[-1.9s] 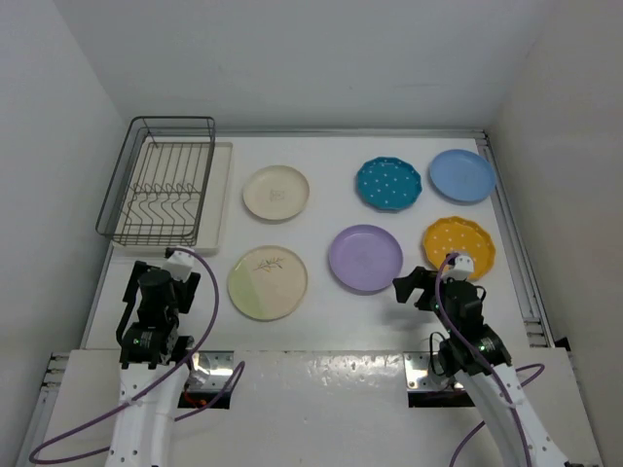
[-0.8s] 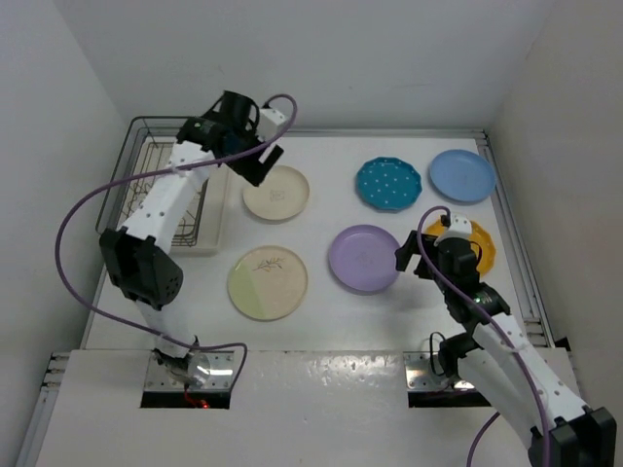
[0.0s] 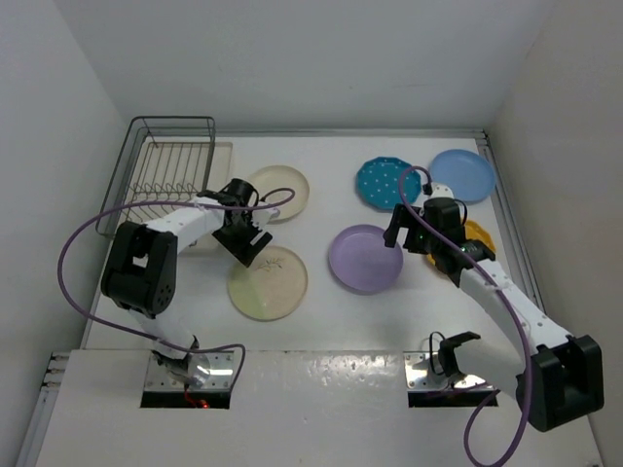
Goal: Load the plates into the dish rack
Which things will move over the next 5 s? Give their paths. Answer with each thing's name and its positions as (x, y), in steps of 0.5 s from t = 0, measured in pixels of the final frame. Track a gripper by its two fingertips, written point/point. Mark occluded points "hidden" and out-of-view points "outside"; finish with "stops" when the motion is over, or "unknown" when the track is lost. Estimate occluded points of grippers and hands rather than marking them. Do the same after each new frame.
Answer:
cream and green plate with twig motif: (268, 282) (268, 281) (276, 258) (277, 249) (268, 231) (263, 194) hidden (157, 127) (144, 140) (130, 153) (120, 159)
robot's left gripper: (232, 249)/(250, 266) (241, 266)/(241, 266) (254, 229)/(254, 229) (262, 219)/(262, 219) (263, 204)/(263, 204) (254, 160)/(254, 160) (222, 115)/(222, 115) (152, 98)/(152, 98) (126, 127)/(126, 127) (114, 128)/(114, 128) (101, 129)/(101, 129)

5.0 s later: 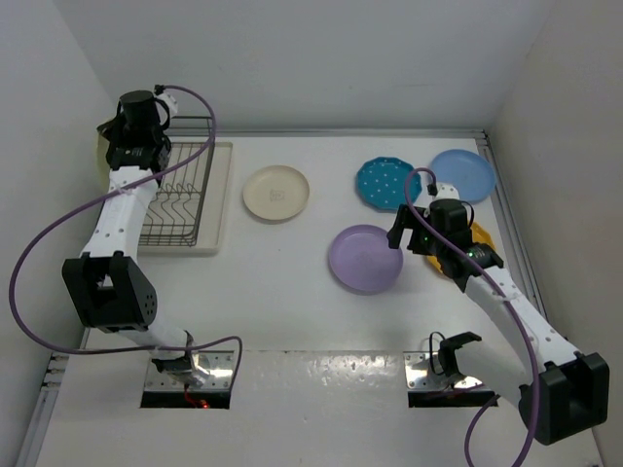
cream and green plate with twig motif: (120, 159) (115, 160) (113, 161) (115, 170) (118, 182) (116, 188) stops
robot's left gripper: (101, 129)/(101, 129) (95, 131)/(95, 131) (93, 132)/(93, 132) (94, 142)/(94, 142) (98, 164)/(98, 164) (88, 168)/(88, 168) (75, 158)/(101, 169) (97, 93)/(141, 106) (226, 175)/(251, 195) (222, 184)/(247, 202) (220, 184)/(245, 203)
robot's right gripper: (390, 234)/(424, 238) (392, 233)/(426, 238) (394, 232)/(429, 237) (396, 231)/(432, 236) (397, 230)/(433, 235) (397, 230)/(433, 235) (397, 231)/(432, 236) (417, 196)/(452, 206) (467, 179)/(491, 202) (474, 190)/(482, 199) (481, 188)/(482, 189)

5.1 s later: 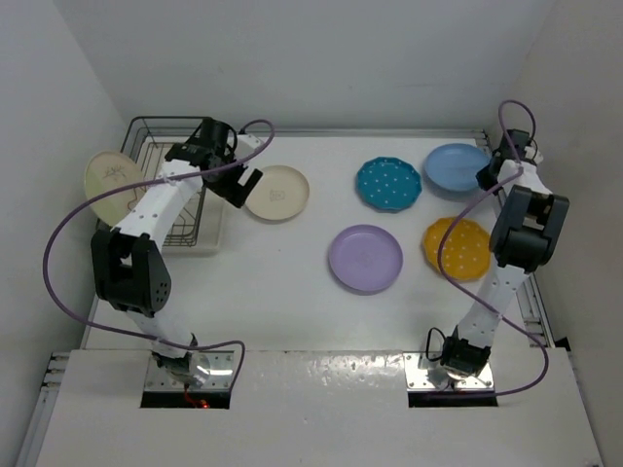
light blue plate: (458, 167) (391, 139) (304, 227) (293, 237) (212, 149) (147, 161) (115, 178) (115, 180) (115, 183) (117, 182) (123, 184)
robot's left gripper: (218, 184)/(244, 203) (231, 180)/(255, 200) (254, 208)/(271, 228) (263, 220)/(263, 220) (193, 140)/(193, 140) (97, 163)/(97, 163) (89, 166)/(89, 166) (90, 166)/(90, 166) (92, 175)/(92, 175) stops
robot's right gripper: (483, 186)/(484, 186) (440, 140)/(441, 140) (339, 215)/(341, 215) (329, 223)/(330, 223) (326, 221)/(359, 213) (323, 205)/(358, 197) (326, 209)/(360, 201) (327, 209)/(361, 200) (330, 208)/(365, 200) (333, 210)/(368, 202) (336, 209)/(371, 201)

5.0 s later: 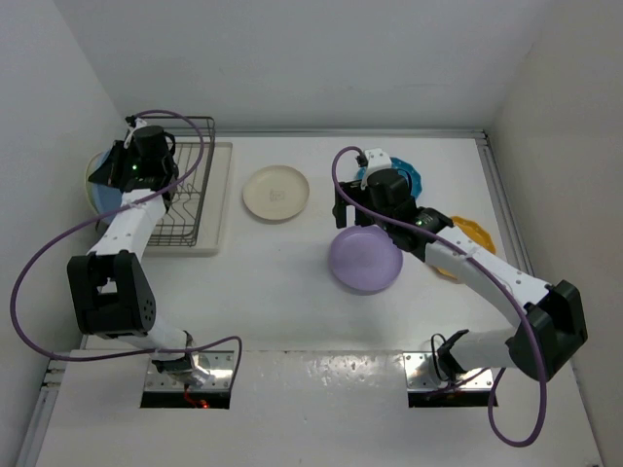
light blue plate: (124, 184) (125, 184) (127, 185) (135, 190) (137, 191) (137, 191) (137, 191) (137, 191) (137, 191) (137, 191) hidden
small cream plate: (275, 193) (275, 193) (275, 193) (275, 193) (275, 193) (275, 193) (278, 193) (288, 196) (264, 142) (136, 154) (135, 171)
robot's left gripper: (93, 179)/(93, 179) (94, 179)/(94, 179) (96, 180)/(96, 180) (102, 191)/(109, 192) (97, 169)/(136, 178) (224, 152)/(254, 171) (240, 192)/(268, 196) (261, 191)/(261, 191) (237, 127)/(237, 127) (110, 143)/(110, 143) (108, 157)/(108, 157)
robot's right gripper: (336, 209)/(371, 201) (338, 209)/(373, 201) (339, 209)/(374, 201) (345, 211)/(380, 204) (366, 195)/(401, 196) (372, 190)/(406, 194) (379, 199)/(413, 204) (378, 199)/(412, 203) (378, 197)/(412, 202) (375, 191)/(409, 196) (373, 185)/(407, 190)

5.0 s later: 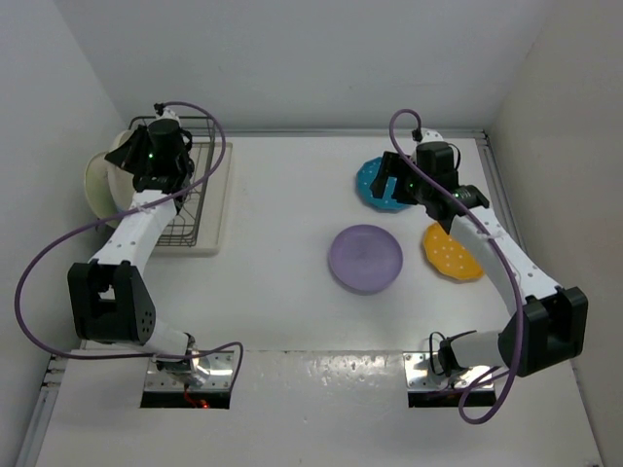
small cream plate: (134, 170) (142, 182) (147, 190) stops
purple plate: (365, 258) (365, 258) (365, 258) (365, 258) (365, 258) (365, 258) (331, 231) (211, 159) (146, 165) (150, 176) (155, 187)
robot's left gripper: (108, 157)/(108, 157) (119, 170)/(119, 170) (115, 178)/(144, 190) (132, 101)/(176, 111) (315, 236)/(330, 259) (330, 243)/(344, 257) (320, 227)/(320, 227) (171, 120)/(171, 120) (117, 147)/(117, 147) (125, 163)/(125, 163) (128, 180)/(142, 187)
robot's right gripper: (373, 185)/(407, 190) (376, 184)/(410, 189) (376, 185)/(410, 190) (384, 194)/(418, 201) (424, 222)/(454, 241) (439, 242)/(466, 266) (441, 243)/(468, 267) (439, 228)/(464, 253) (437, 199)/(463, 224) (434, 194)/(461, 218) (437, 199)/(465, 223)

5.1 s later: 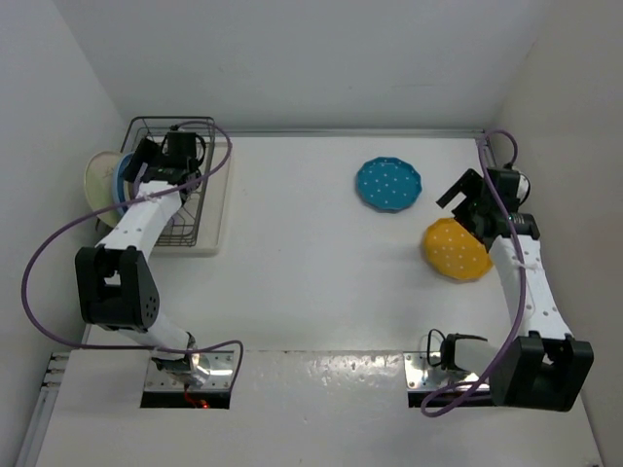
yellow polka-dot plate: (458, 248) (457, 246) (455, 242) (447, 234) (405, 248) (345, 272) (333, 275) (305, 238) (251, 183) (189, 154) (143, 144)
robot's left gripper: (122, 176)/(150, 189) (147, 126)/(186, 141) (180, 148)/(213, 168) (190, 153)/(221, 174) (252, 187)/(275, 211) (288, 239)/(305, 258) (309, 257)/(310, 257) (295, 225)/(295, 225) (247, 165)/(247, 165) (145, 113)/(145, 113) (129, 129)/(129, 129)
robot's right gripper: (442, 201)/(470, 226) (468, 249)/(487, 280) (475, 254)/(489, 275) (480, 253)/(480, 255) (432, 266)/(433, 266) (379, 271)/(380, 272) (368, 272)/(369, 273) (358, 260)/(389, 265) (370, 244)/(401, 250) (371, 243)/(402, 250) (380, 248)/(412, 257)

